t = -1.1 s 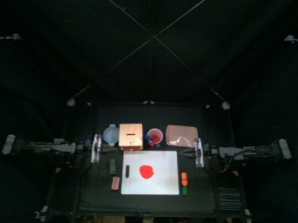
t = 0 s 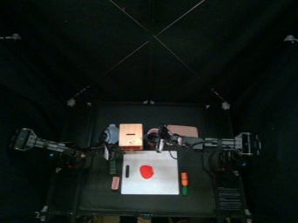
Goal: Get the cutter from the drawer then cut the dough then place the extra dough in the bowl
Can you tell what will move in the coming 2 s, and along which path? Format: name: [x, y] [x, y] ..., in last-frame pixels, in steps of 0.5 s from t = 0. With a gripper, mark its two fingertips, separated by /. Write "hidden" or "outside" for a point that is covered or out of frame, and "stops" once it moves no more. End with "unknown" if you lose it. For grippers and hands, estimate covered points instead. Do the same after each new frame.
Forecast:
left gripper: [120, 149]/[120, 151] [127, 151]/[126, 152] [131, 149]/[131, 151] [133, 148]/[133, 149] [133, 148]/[133, 149]
right gripper: [145, 139]/[145, 137] [132, 135]/[132, 134] stops

